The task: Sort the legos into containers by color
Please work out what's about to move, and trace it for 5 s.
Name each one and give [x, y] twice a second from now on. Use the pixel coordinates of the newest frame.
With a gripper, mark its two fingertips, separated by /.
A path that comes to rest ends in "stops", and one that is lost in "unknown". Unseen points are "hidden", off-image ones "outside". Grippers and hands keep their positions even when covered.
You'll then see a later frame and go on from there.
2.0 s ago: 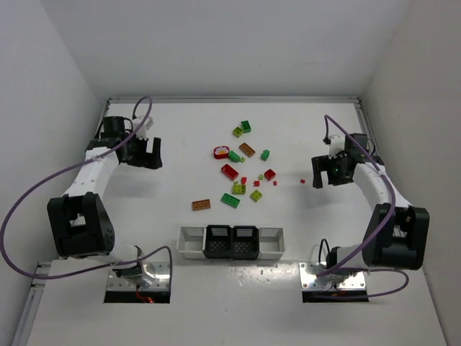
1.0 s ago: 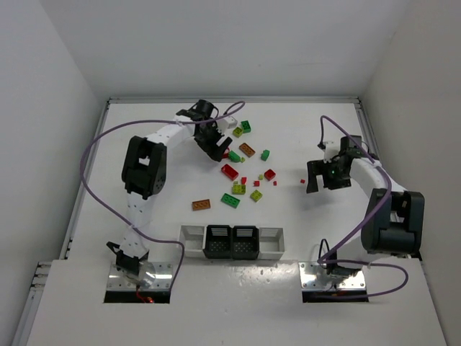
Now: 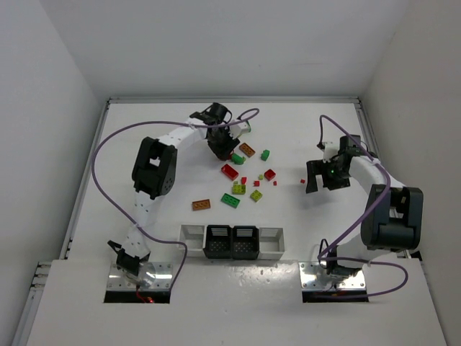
red oval flower brick: [225, 153] [211, 171] [195, 191] [190, 209] [190, 221] [189, 236] [190, 240] [192, 243] stops
long red brick: [229, 172] [229, 172] [229, 172] [229, 172] [229, 172] [229, 172] [229, 172] [229, 172] [229, 172] [231, 172] [219, 188]
robot's left gripper: [221, 152]/[226, 159] [211, 148]/[217, 155] [185, 178]/[190, 189] [182, 210]/[184, 221] [184, 219]/[184, 232] [185, 217]/[185, 233] [186, 177]/[192, 199] [154, 148]/[175, 160] [141, 148]/[165, 152] [133, 149]/[160, 150] [128, 153]/[150, 148]
robot's right gripper: [307, 191]/[329, 189] [307, 185]/[328, 181] [297, 169]/[315, 160] [275, 179]/[291, 165] [272, 181]/[288, 166] [265, 173]/[281, 158] [252, 166]/[268, 151] [232, 165]/[241, 155] [224, 177]/[235, 165] [228, 174]/[232, 169] [209, 177]/[212, 171]

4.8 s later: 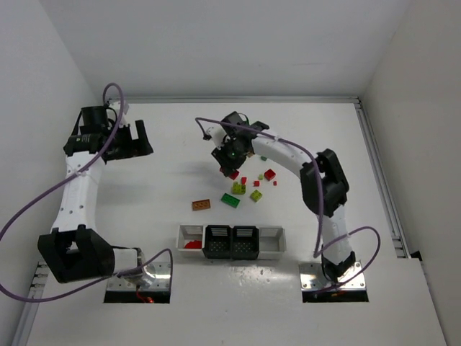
long red brick: [229, 172] [207, 206] [190, 233] [190, 240] [190, 244] stops
robot's left gripper: [128, 153]/[152, 150] [130, 153]/[149, 148] [128, 155]/[148, 150] [127, 155]/[147, 151] [128, 152]/[150, 152] [141, 151]/[163, 156] [140, 152]/[163, 157] [140, 153]/[162, 157] [143, 156]/[163, 156] stops
robot's right gripper: [226, 174]/[230, 169] [189, 214]/[189, 206] [189, 236]/[189, 228] [186, 236]/[187, 222] [239, 171]/[248, 161] [265, 171]/[280, 161] [268, 176]/[278, 169] [265, 174]/[270, 170] [195, 194]/[196, 186] [194, 240]/[193, 232] [189, 240]/[188, 228]

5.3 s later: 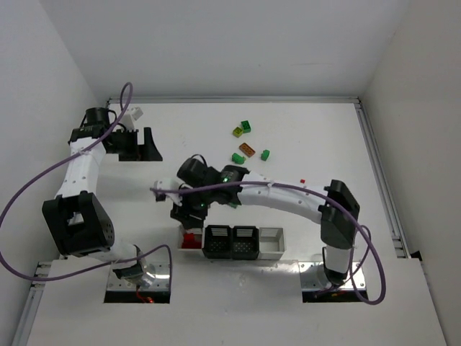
small red slope piece: hidden [243, 180] [243, 180] [243, 180] [243, 180] [242, 180] [218, 160] [203, 154] [200, 156] stops
square lime brick: hidden [256, 195] [256, 195] [256, 195] [256, 195] [256, 195] [256, 195] [252, 193] [249, 190] stops
robot's left gripper: [145, 159]/[163, 159] [199, 154]/[209, 161] [237, 165]/[241, 169] [236, 176]/[245, 183] [240, 176]/[249, 182] [243, 178]/[246, 180] [220, 159]/[224, 160] [202, 149]/[205, 150] [200, 153]/[203, 154] stops
robot's right gripper: [186, 226]/[187, 212] [266, 141]/[276, 135] [294, 158]/[304, 155] [292, 161]/[302, 159] [291, 165]/[301, 163] [289, 170]/[299, 168] [267, 190]/[275, 186] [255, 189]/[263, 185] [250, 185]/[258, 180] [247, 179]/[256, 175] [250, 180]/[256, 176]

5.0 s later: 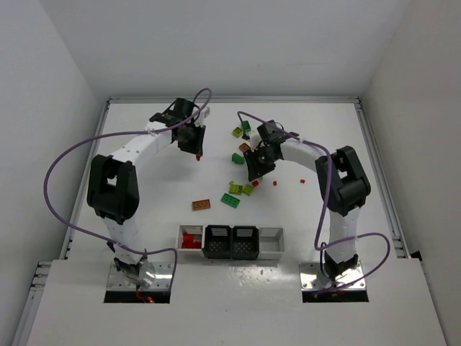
small red slope piece: [198, 157] [197, 158] [196, 160] [194, 169] [184, 194] [183, 212] [185, 229] [192, 234] [197, 237] [197, 237] hidden
robot's left gripper: [198, 153]/[201, 154] [197, 154]/[200, 155] [197, 155]/[200, 156] [196, 161]/[200, 163] [188, 189]/[190, 191] [188, 208]/[189, 212] [190, 222]/[189, 228] [189, 214]/[186, 236] [156, 135]/[179, 152] [121, 130]/[147, 124] [124, 132]/[149, 127]
robot's right gripper: [250, 180]/[256, 176] [251, 180]/[258, 177] [254, 185]/[261, 181] [257, 188]/[260, 186] [254, 168]/[256, 166] [248, 167]/[250, 165] [247, 166]/[249, 164] [244, 167]/[246, 165] [219, 183]/[221, 180] [202, 228]/[202, 225] [193, 239]/[193, 234]

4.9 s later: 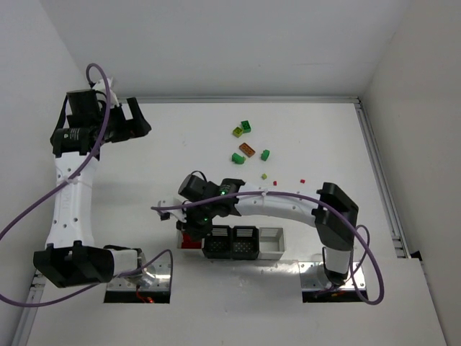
tiny red piece: [303, 181] [303, 181] [303, 181] [303, 181] hidden hidden [306, 180] [307, 182] [308, 183] [312, 178] [321, 178]
robot's left gripper: [124, 132]/[150, 127] [127, 134]/[152, 132] [142, 139]/[163, 141] [219, 165]/[230, 177] [230, 160]/[241, 172] [235, 164]/[244, 177] [235, 165]/[244, 178] [235, 166]/[245, 179] [239, 181]/[248, 194] [258, 174]/[266, 183] [270, 182]/[276, 187]
robot's right gripper: [193, 239]/[192, 235] [191, 237]/[191, 226] [252, 163]/[256, 158] [303, 170]/[308, 167] [303, 181]/[310, 176] [302, 181]/[308, 177] [303, 180]/[307, 176] [305, 179]/[306, 178] [306, 182]/[307, 181] [310, 171]/[312, 170] [321, 169]/[323, 169]

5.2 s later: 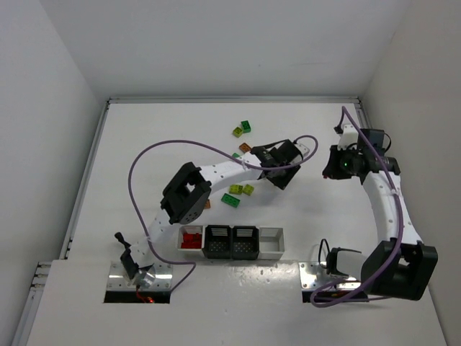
tiny red piece: [325, 177] [328, 177] [328, 178] [327, 179] [323, 171] [286, 159] [249, 154] [232, 163] [221, 178] [210, 200] [199, 222]
robot's left gripper: [277, 180]/[284, 185] [269, 180]/[278, 184] [271, 181]/[279, 185] [275, 183]/[277, 184] [251, 167]/[253, 168] [217, 166]/[218, 167] [193, 209]/[193, 211] [190, 229]/[189, 234] [190, 209]/[190, 222] [125, 147]/[154, 151] [112, 142]/[138, 136]
robot's right gripper: [325, 172]/[326, 172] [328, 173]/[330, 173] [327, 174]/[329, 174] [327, 174]/[329, 174] [323, 171]/[325, 171] [294, 140]/[295, 140] [246, 150]/[247, 150] [228, 161]/[229, 160] [220, 183]/[220, 182] [208, 212]/[208, 211] [194, 233]/[194, 231]

